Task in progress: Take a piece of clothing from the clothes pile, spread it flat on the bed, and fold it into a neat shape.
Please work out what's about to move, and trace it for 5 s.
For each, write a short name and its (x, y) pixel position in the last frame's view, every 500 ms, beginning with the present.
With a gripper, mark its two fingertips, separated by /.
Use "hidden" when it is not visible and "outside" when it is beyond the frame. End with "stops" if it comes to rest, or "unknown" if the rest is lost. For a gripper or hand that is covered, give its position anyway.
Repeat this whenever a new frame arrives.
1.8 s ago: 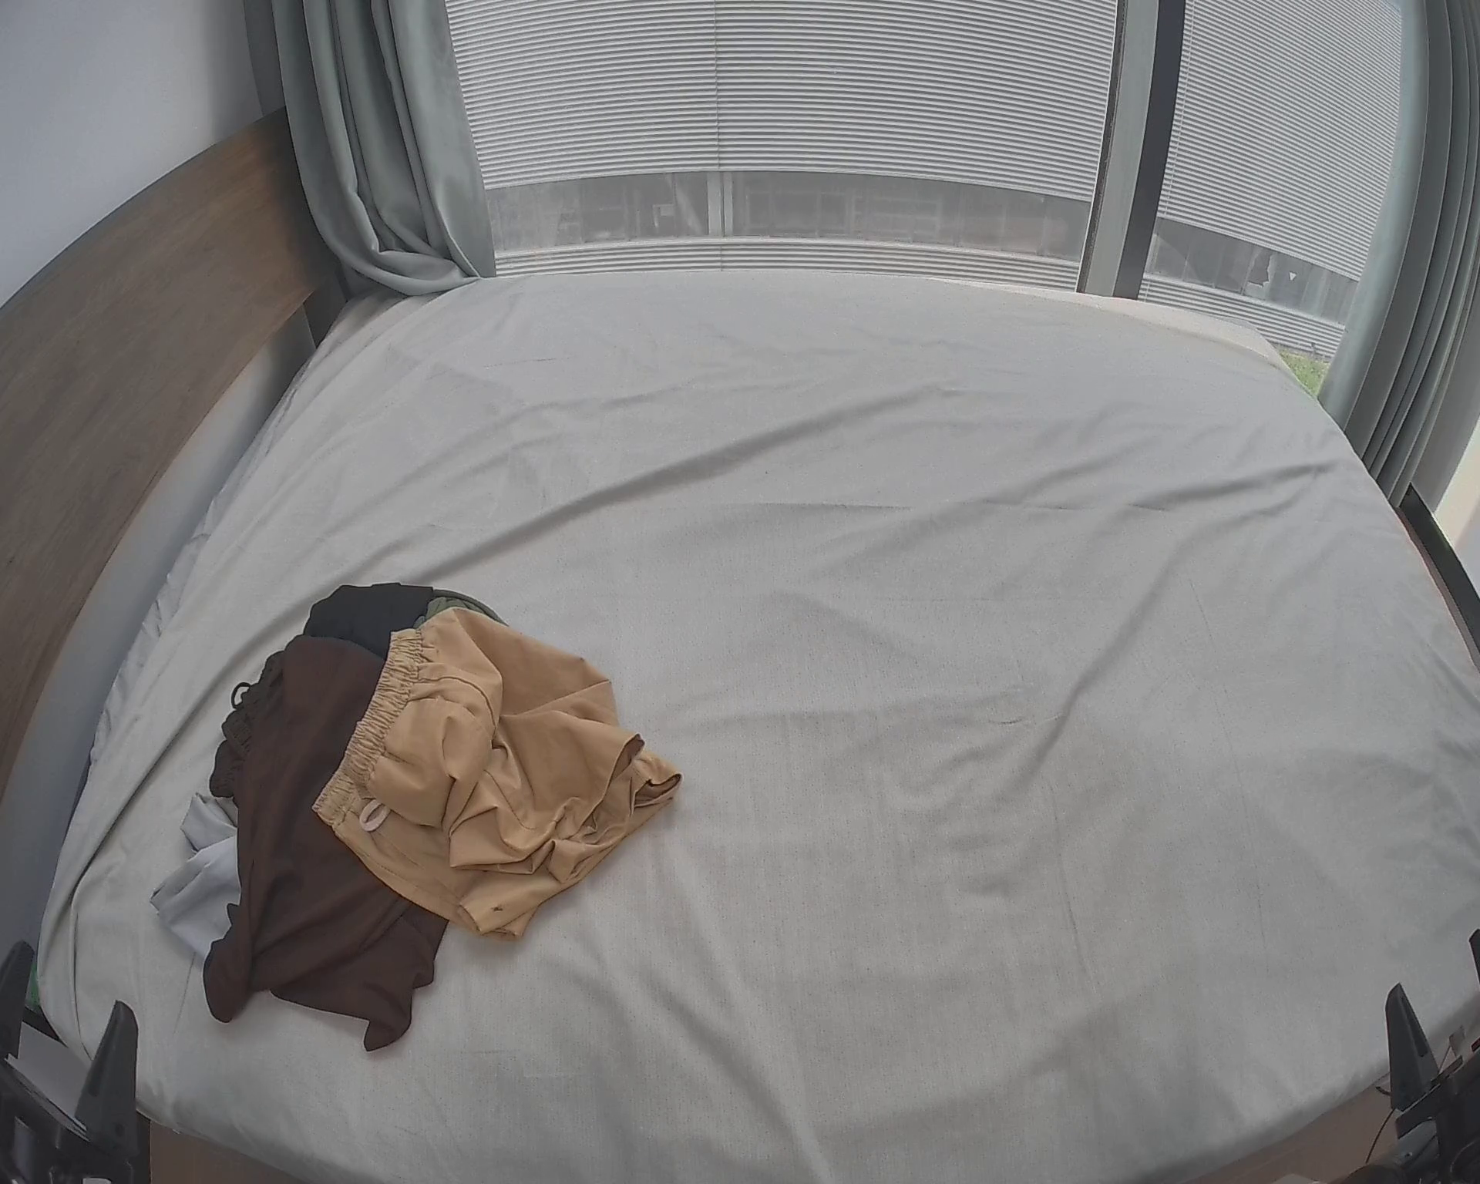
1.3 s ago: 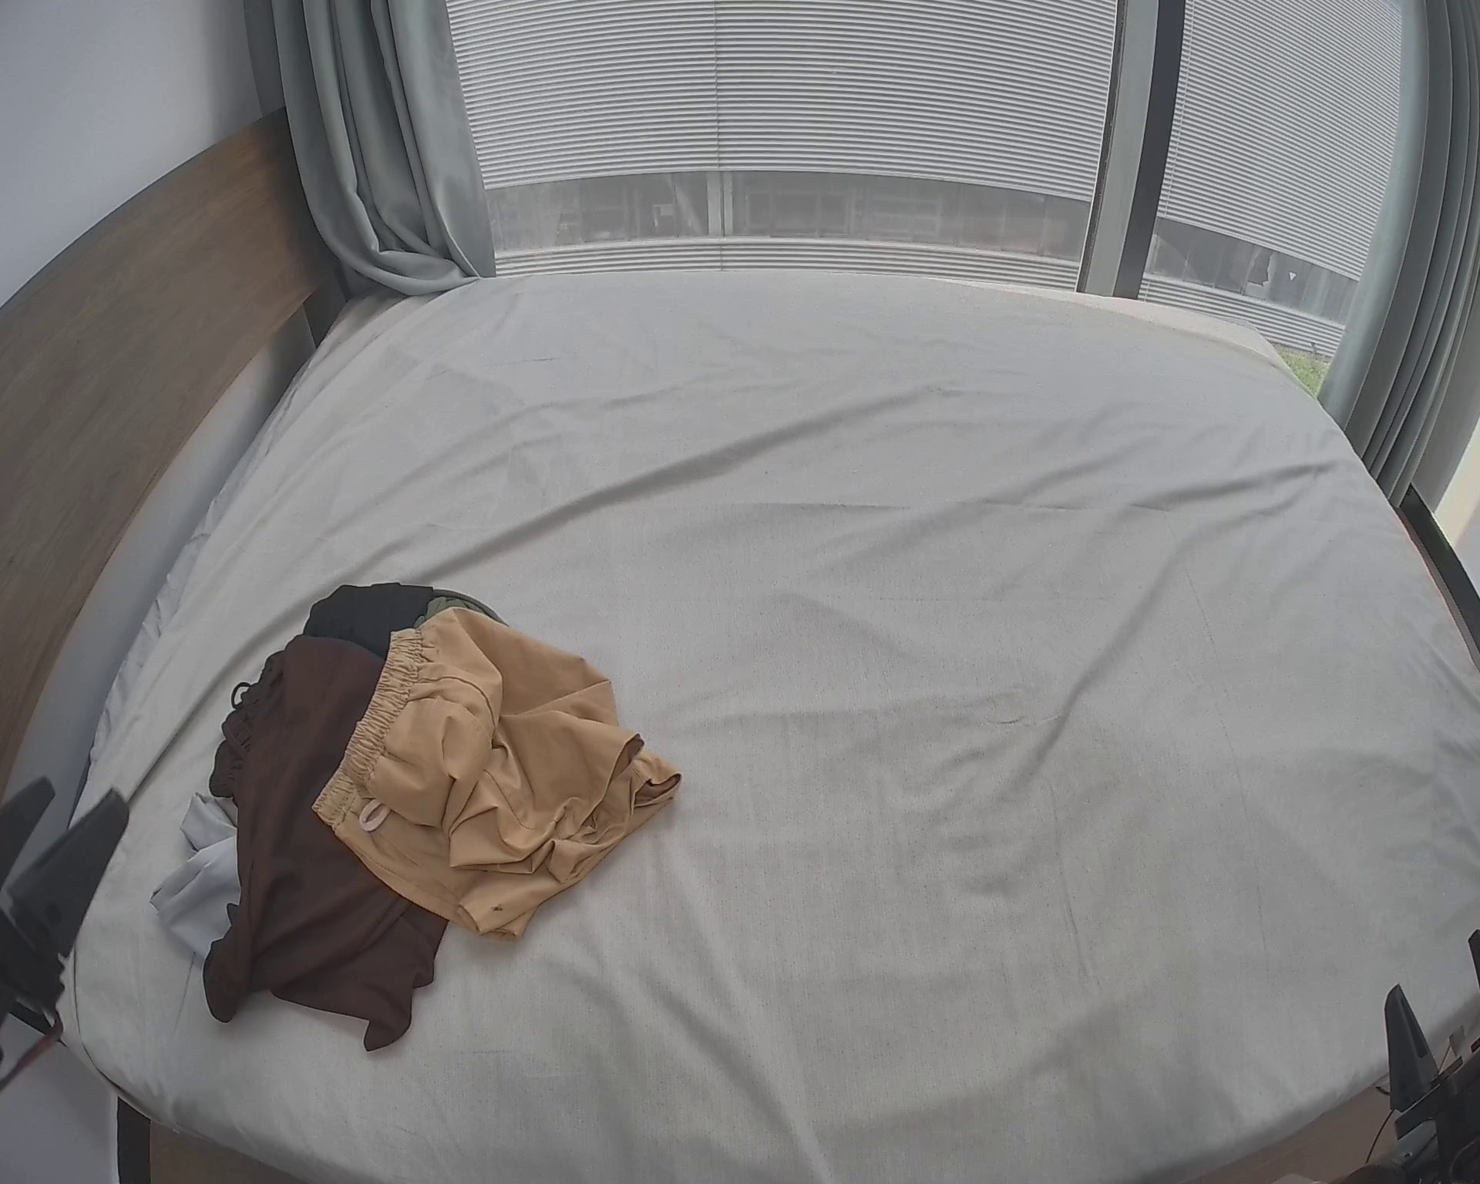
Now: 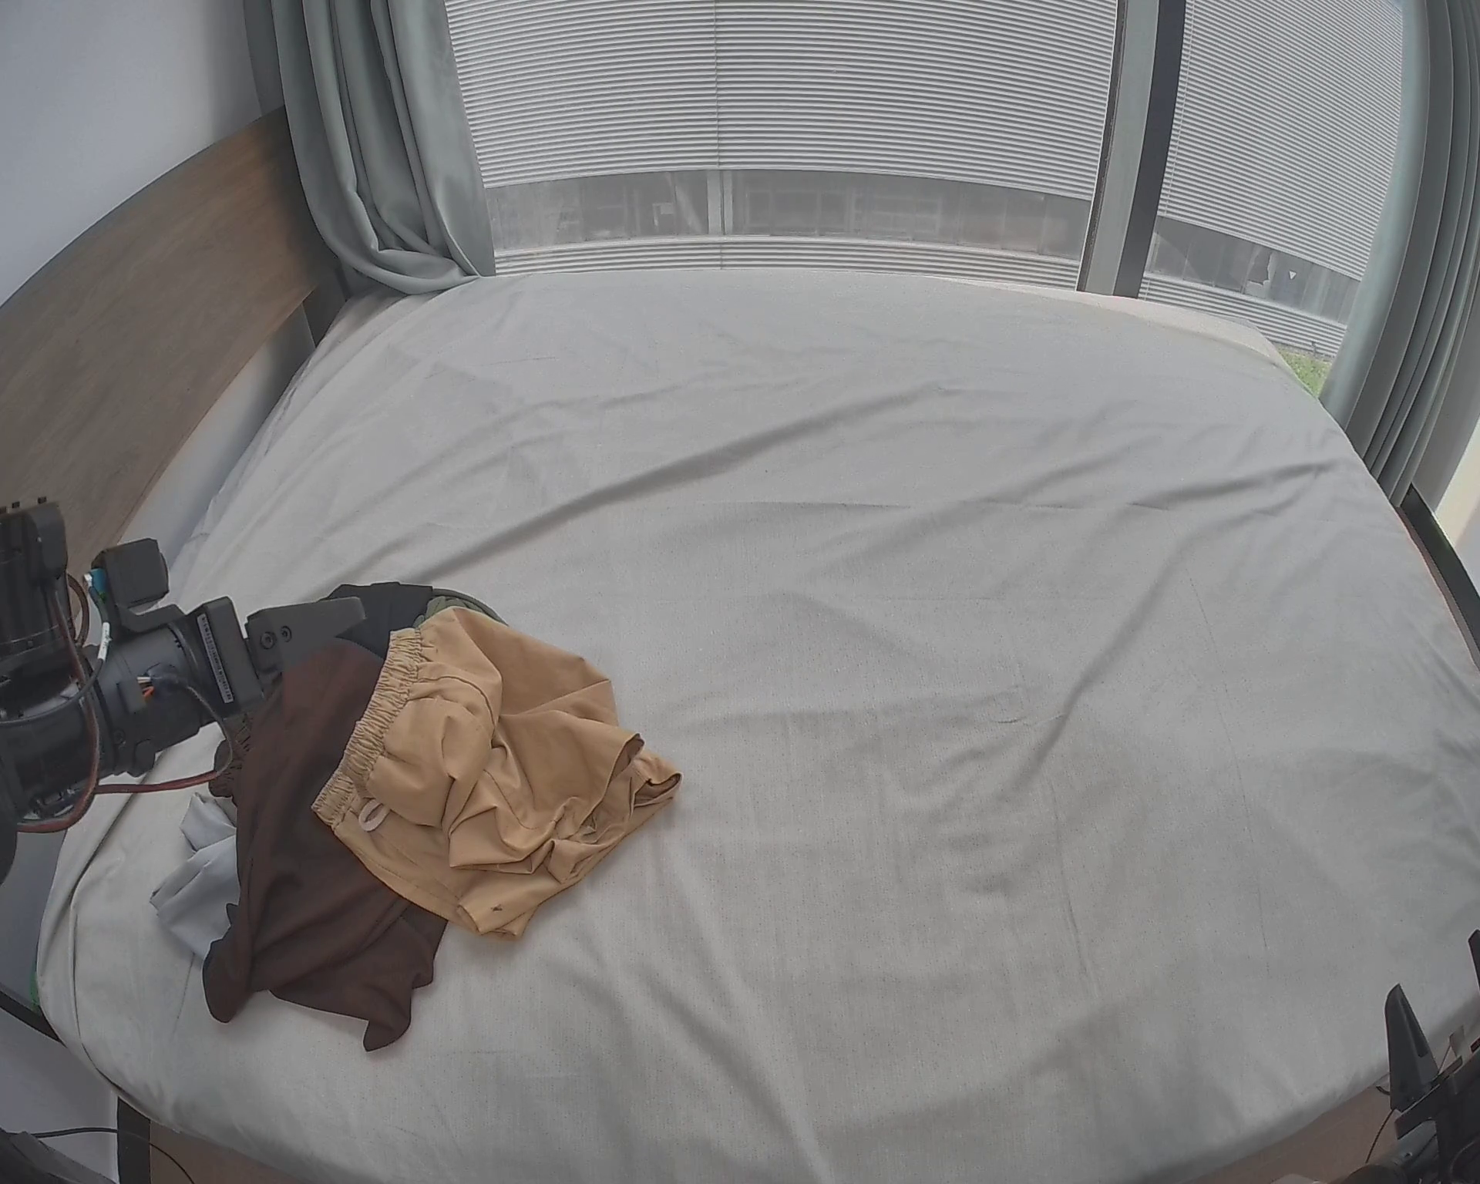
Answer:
tan drawstring shorts: (493, 770) (493, 770) (493, 770) (493, 770) (493, 770) (493, 770) (493, 770) (491, 763) (485, 752) (477, 746) (517, 728)
robot's left gripper: (273, 639)/(353, 605) (303, 656)/(375, 618) (312, 684)/(374, 646) (338, 687)/(395, 652) (380, 685)/(438, 654) (411, 692)/(468, 664) (428, 686)/(450, 674) (421, 635)/(424, 632) (384, 576)/(386, 572) (361, 536)/(362, 532) (429, 547)/(430, 542)

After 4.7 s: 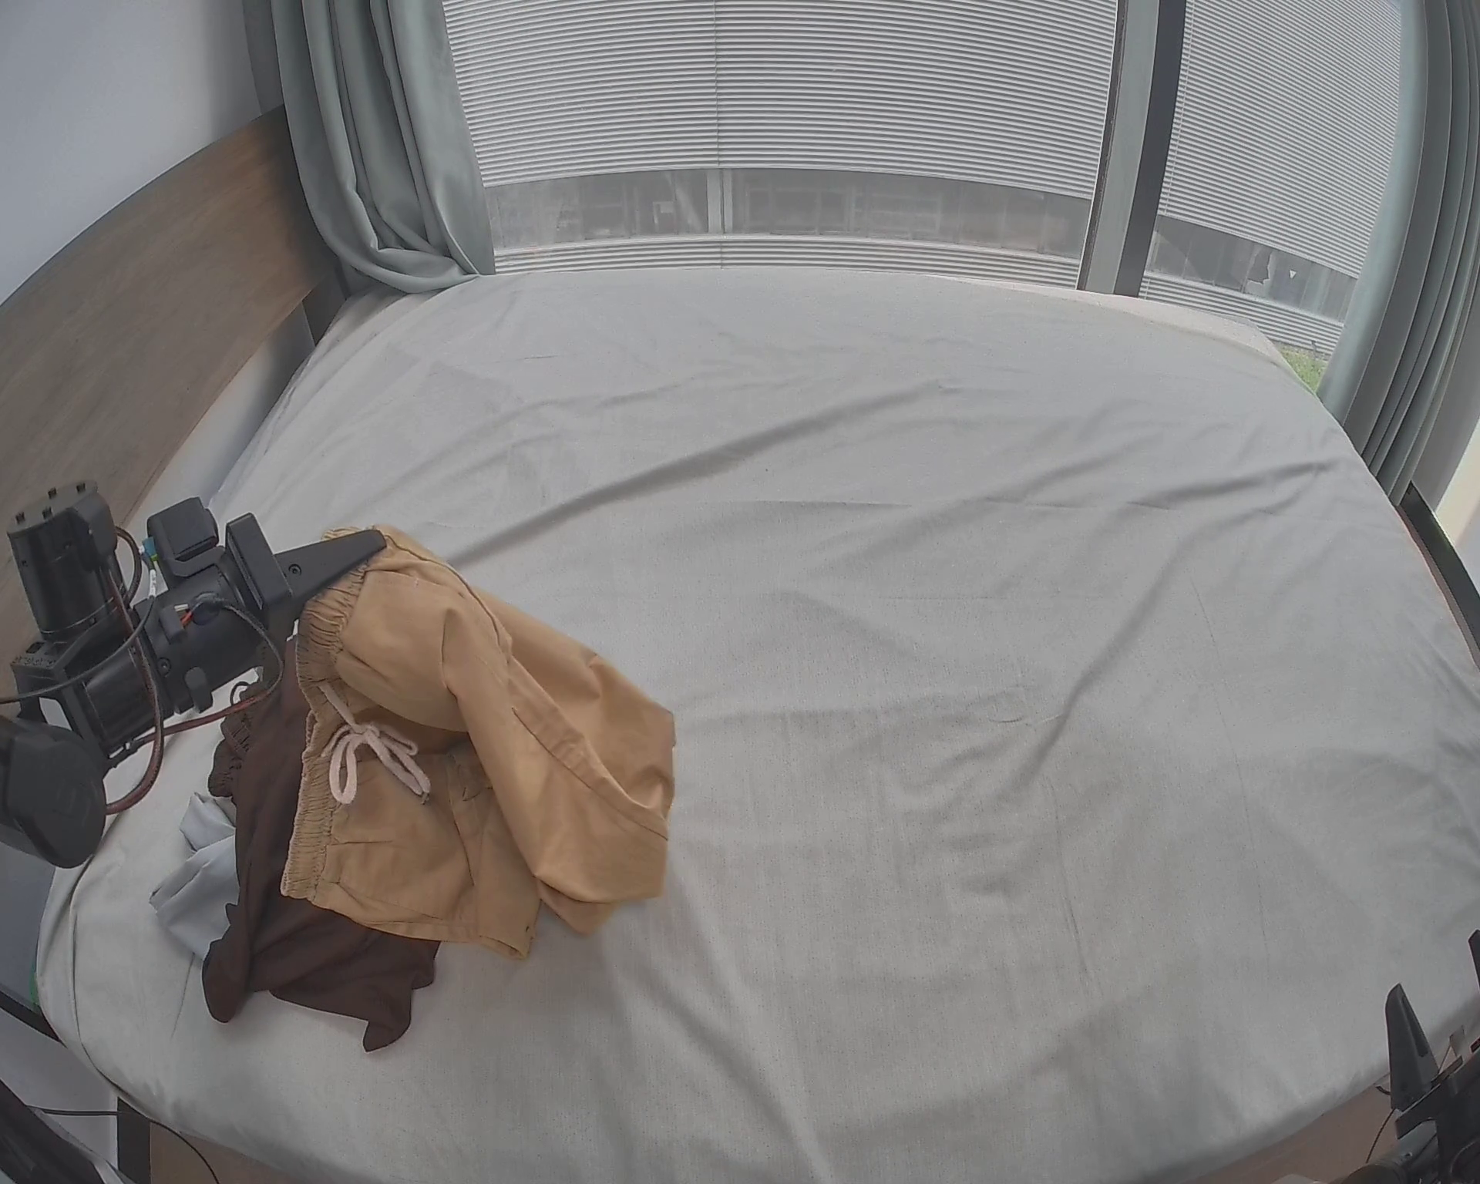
tan drawstring shorts: (474, 745) (546, 717) (618, 709) (689, 731) (784, 722) (883, 703) (948, 694) (837, 740) (807, 753) (790, 774) (782, 800)
robot's left gripper: (373, 542)/(374, 538) (469, 507)/(470, 501) (545, 408)/(546, 400) (699, 479)/(701, 471) (826, 444)/(828, 434) (945, 396)/(945, 385) (999, 362)/(997, 350) (828, 471)/(828, 461) (689, 508)/(689, 501) (580, 593)/(582, 588) (544, 667)/(547, 665)

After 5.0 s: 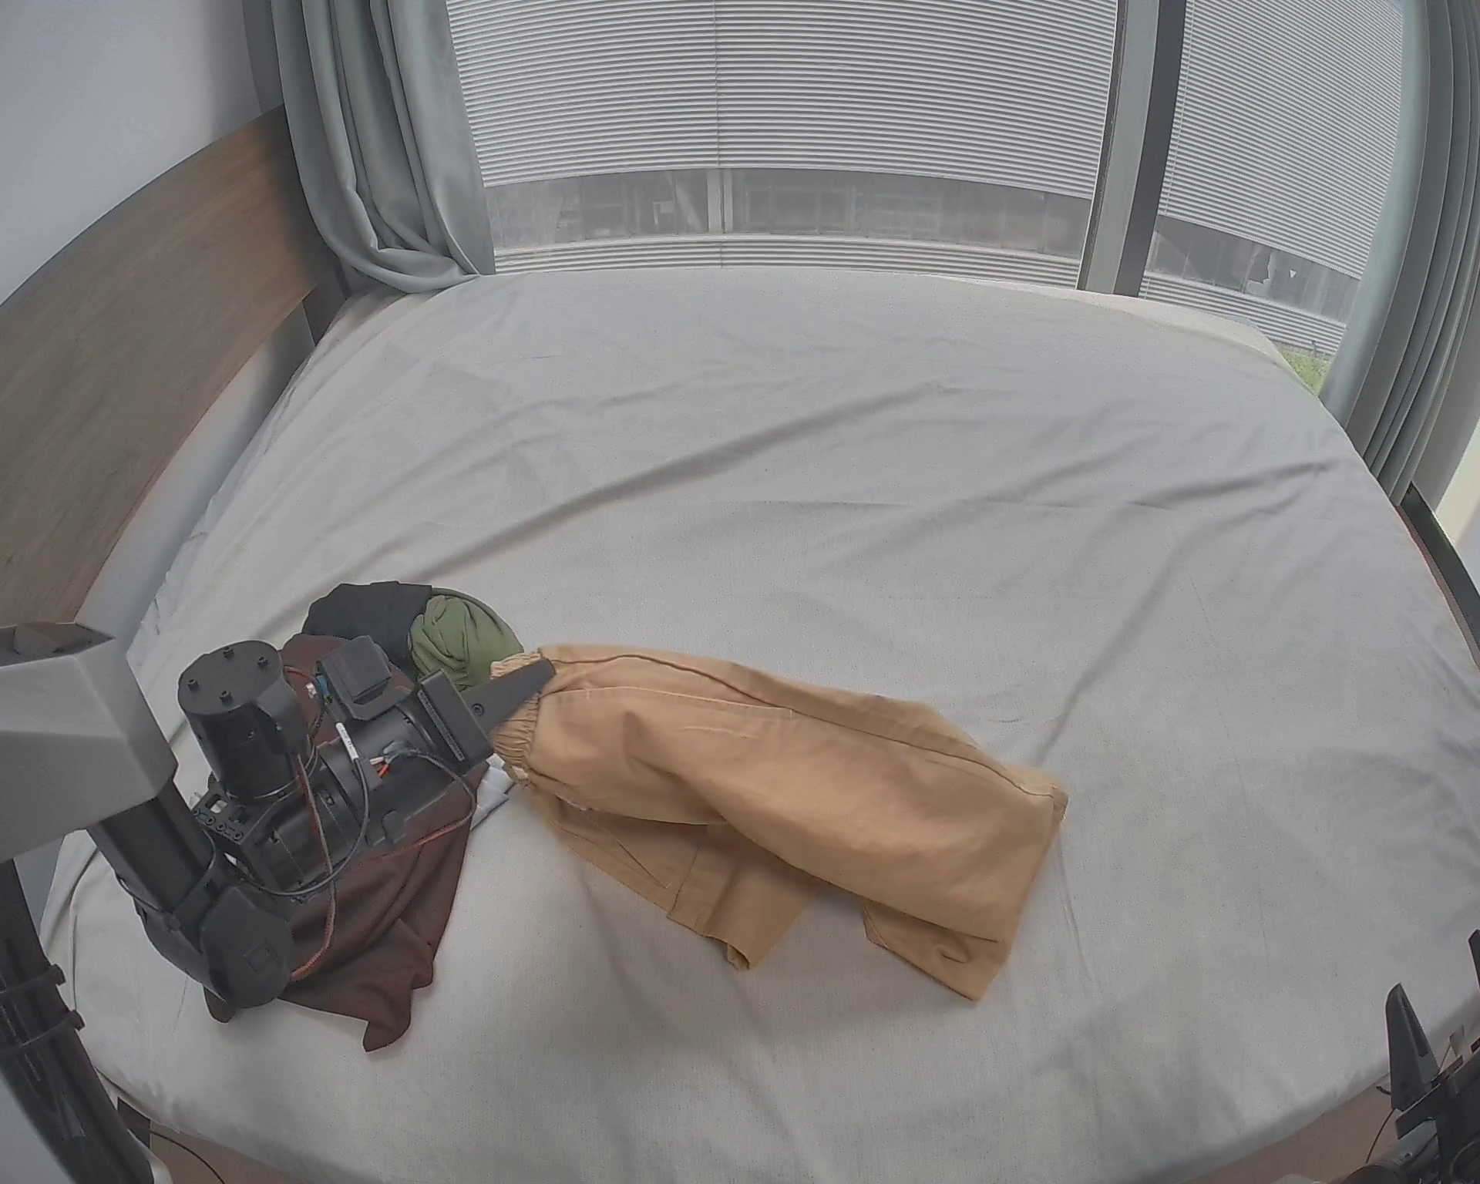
robot's left gripper: (544, 667)/(547, 665) (523, 687)/(526, 685) (525, 690)/(528, 687) (524, 688)/(528, 686) (525, 685)/(528, 683) (528, 683)/(532, 681) (530, 686)/(533, 683) (515, 672)/(519, 669) (514, 669)/(518, 667) (506, 661)/(509, 659) (504, 661)/(508, 659)
robot's right gripper: (1402, 981)/(1477, 931) (1402, 980)/(1477, 931) (1422, 961)/outside outside (1406, 605)/(1443, 618) (1245, 659)/(1311, 662) (1151, 753)/(1224, 750) (1103, 806)/(1168, 811) (1064, 808)/(1127, 820) (1026, 815)/(1084, 831) (998, 802)/(1047, 826)

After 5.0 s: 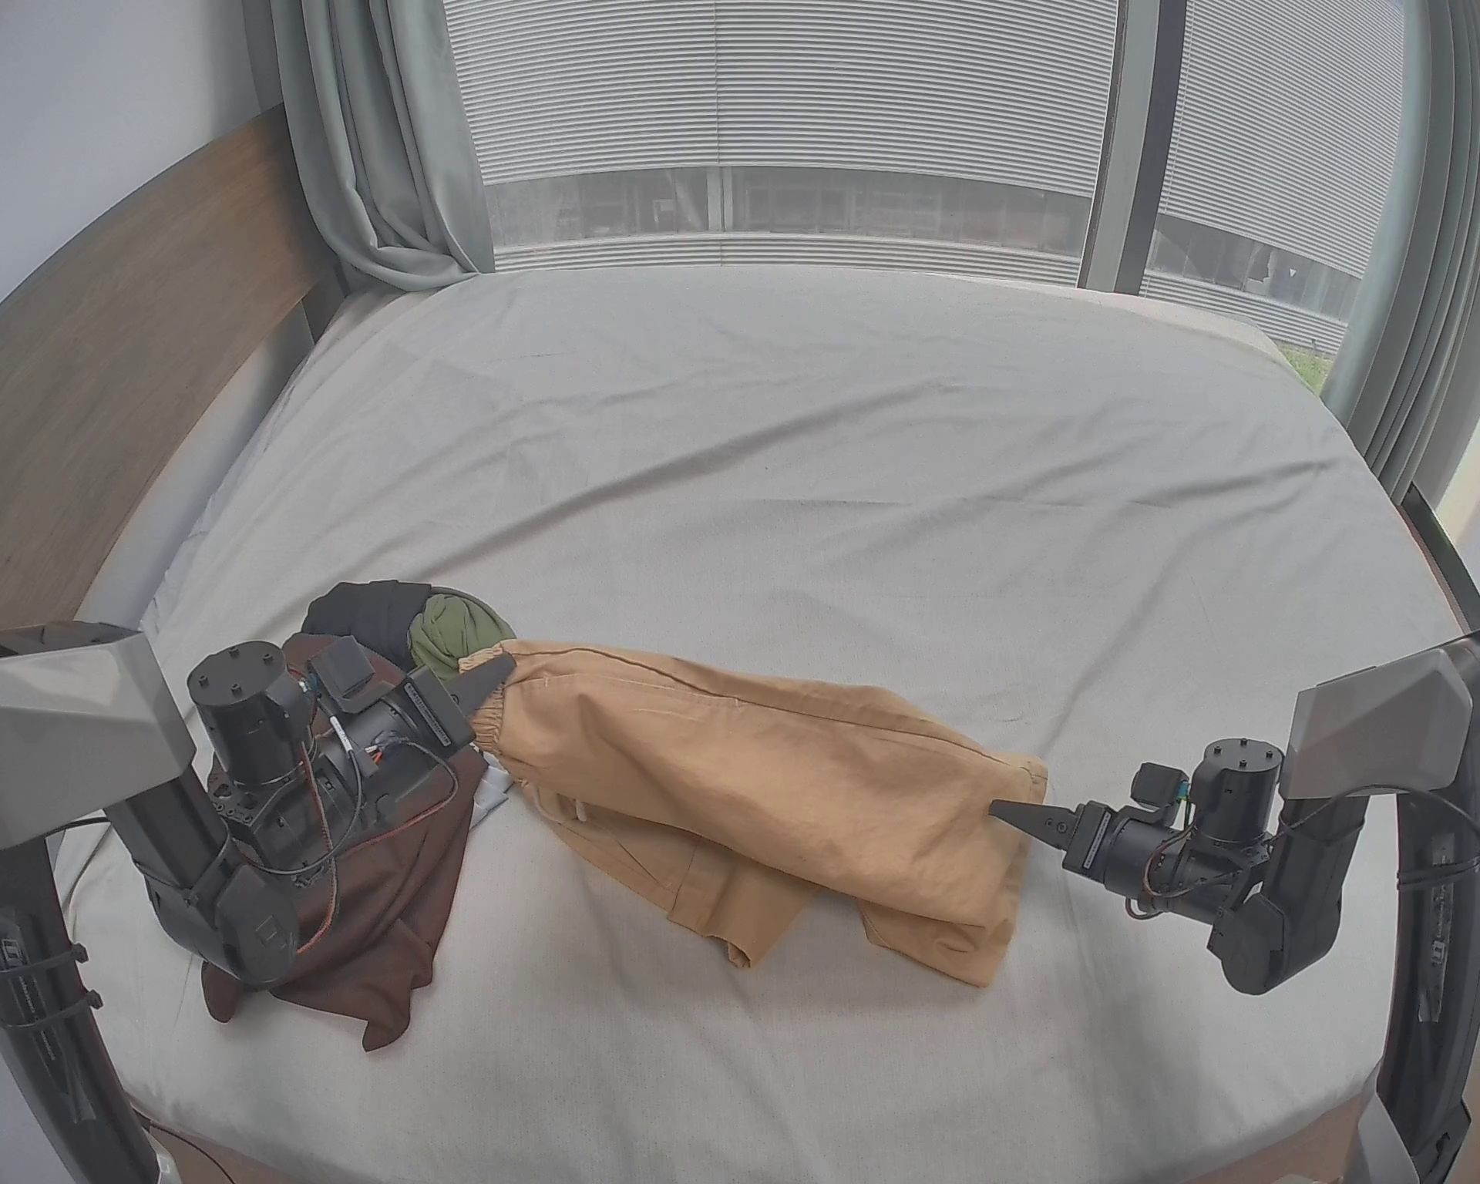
robot's left gripper: (504, 661)/(508, 659) (507, 663)/(510, 661) (508, 667)/(511, 665) (508, 668)/(511, 666) (515, 693)/(519, 691) stops
robot's right gripper: (998, 802)/(1047, 826) (975, 801)/(1019, 830) (987, 771)/(1029, 800) (1008, 790)/(1013, 793) (986, 822)/(988, 823) (931, 935)/(934, 935) (911, 917)/(969, 917) (932, 872)/(987, 882) (935, 823)/(982, 850) (958, 785)/(1001, 814) (970, 773)/(1004, 799)

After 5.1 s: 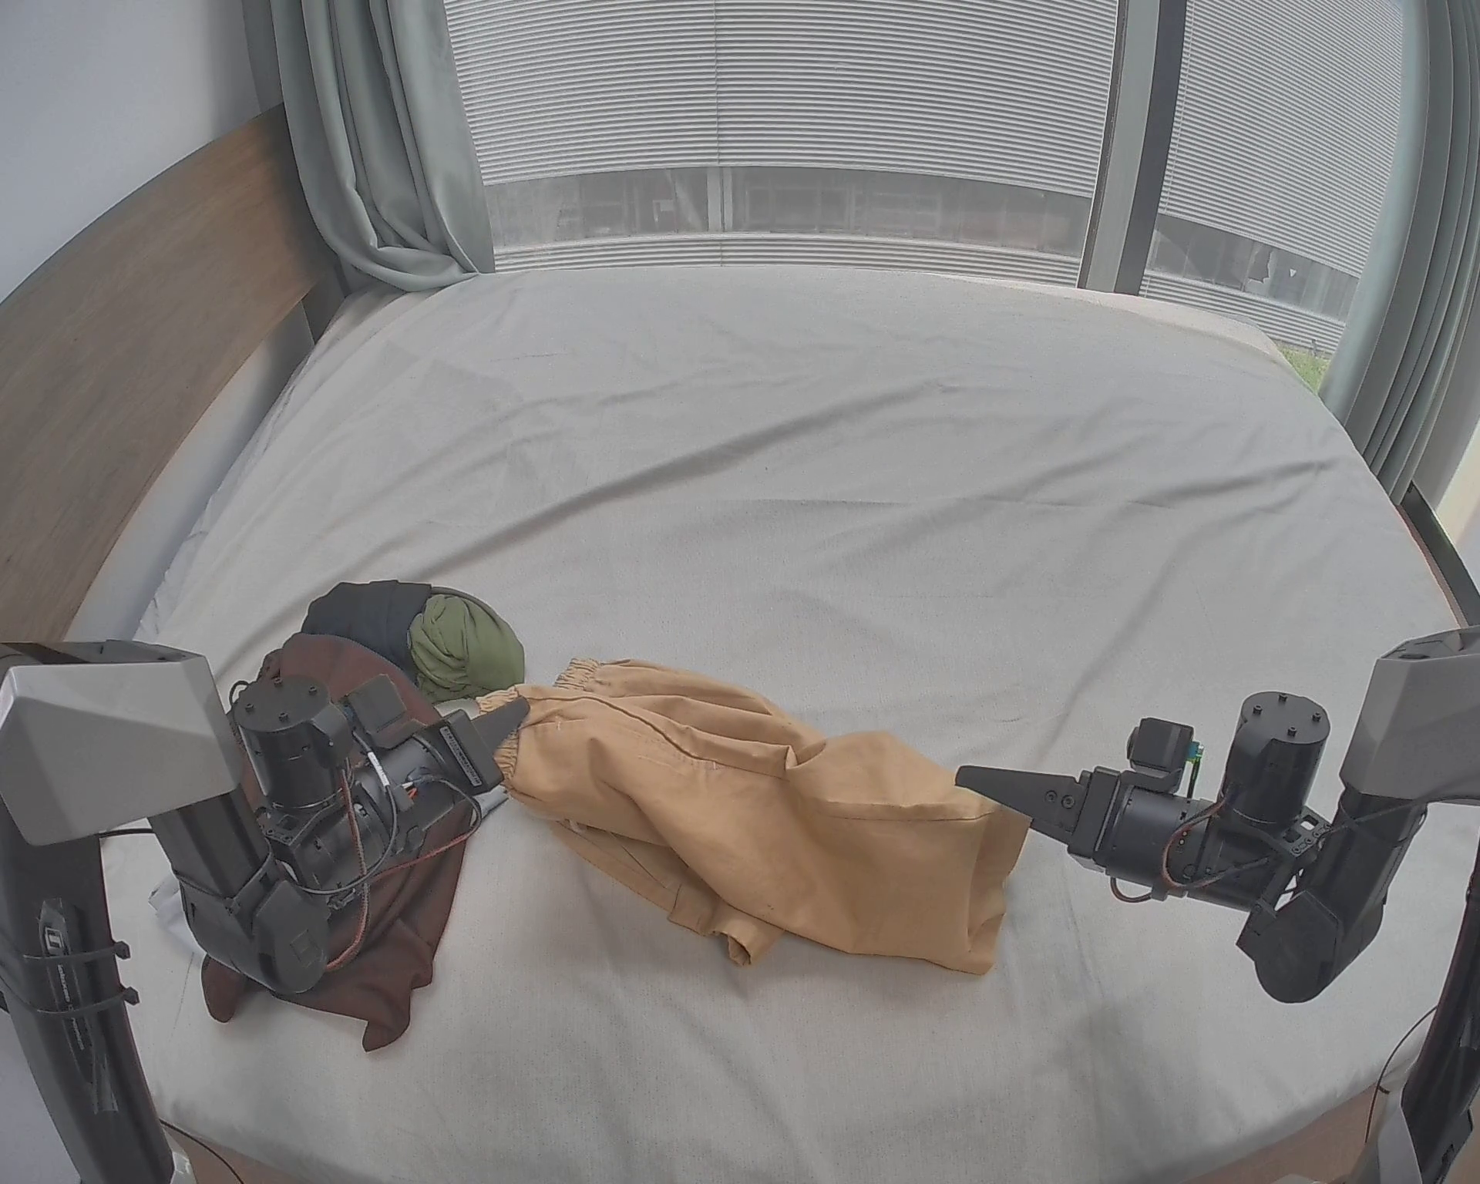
tan drawstring shorts: (756, 814) (756, 814) (756, 814) (770, 791) (782, 754) (768, 715) (759, 693) (753, 677) (746, 674) (733, 675) (738, 687)
robot's left gripper: (519, 704)/(523, 703) (520, 703)/(524, 702) (520, 692)/(524, 690) (507, 647)/(511, 645) (491, 602)/(494, 600) (463, 561)/(466, 559) (421, 537)/(423, 534) (397, 534)/(399, 531) (399, 531)/(401, 528) (413, 525)/(415, 522) (468, 534)/(471, 531)
robot's right gripper: (964, 771)/(999, 797) (938, 775)/(976, 799) (958, 790)/(960, 791) (1004, 745)/(1006, 745) (1063, 664)/(1064, 665) (1116, 580)/(1117, 581) (1154, 533)/(1155, 535) (1173, 517)/(1173, 519) (1155, 505)/(1155, 506) (1099, 510)/(1100, 512) (1062, 535)/(1064, 537)

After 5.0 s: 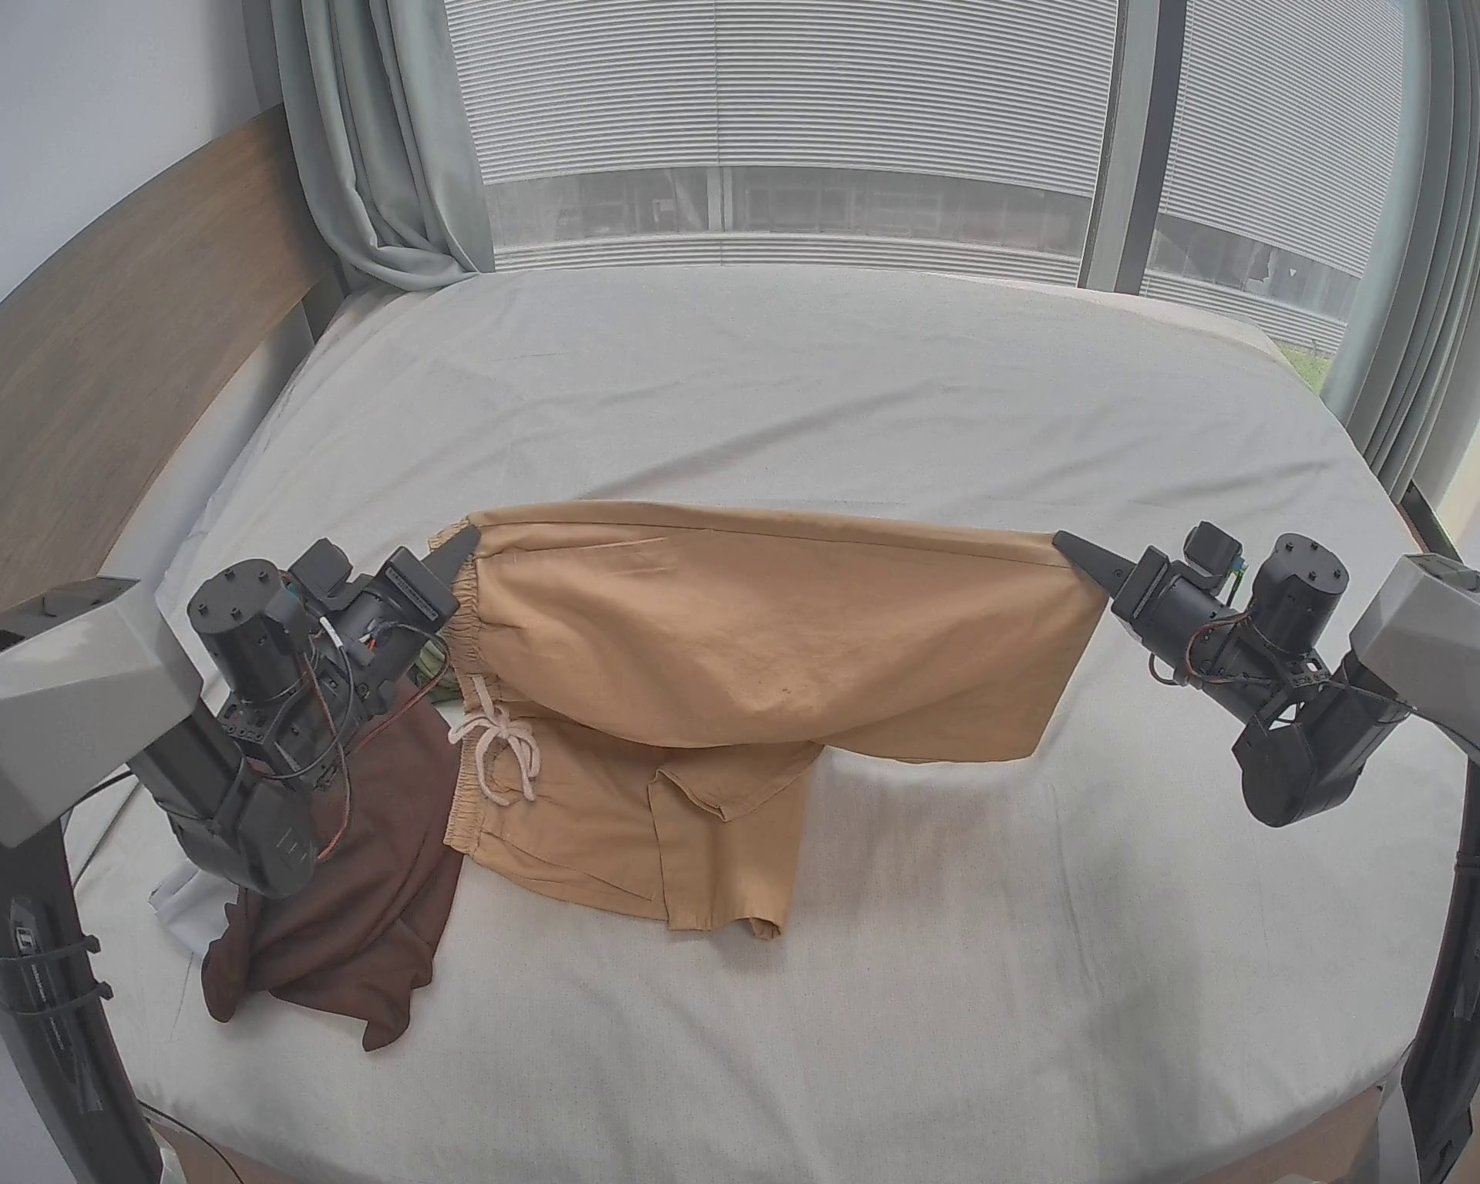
tan drawstring shorts: (738, 687) (733, 682) (728, 687) (719, 701) (709, 715) (701, 726) stops
robot's left gripper: (468, 534)/(471, 531) (478, 521)/(481, 518) (477, 525)/(480, 522) (481, 529)/(486, 524) (456, 550)/(508, 494) (447, 627)/(504, 571) (424, 677)/(489, 637) (420, 682)/(489, 648) stops
robot's right gripper: (1062, 535)/(1064, 537) (1040, 527)/(1042, 528) (1026, 532)/(1028, 534) (1015, 516)/(1032, 533) (996, 528)/(1034, 562) (892, 634)/(941, 660) (762, 723)/(829, 741) (711, 759)/(792, 776) (680, 798)/(760, 821) (675, 773)/(747, 817) (679, 769)/(745, 818)

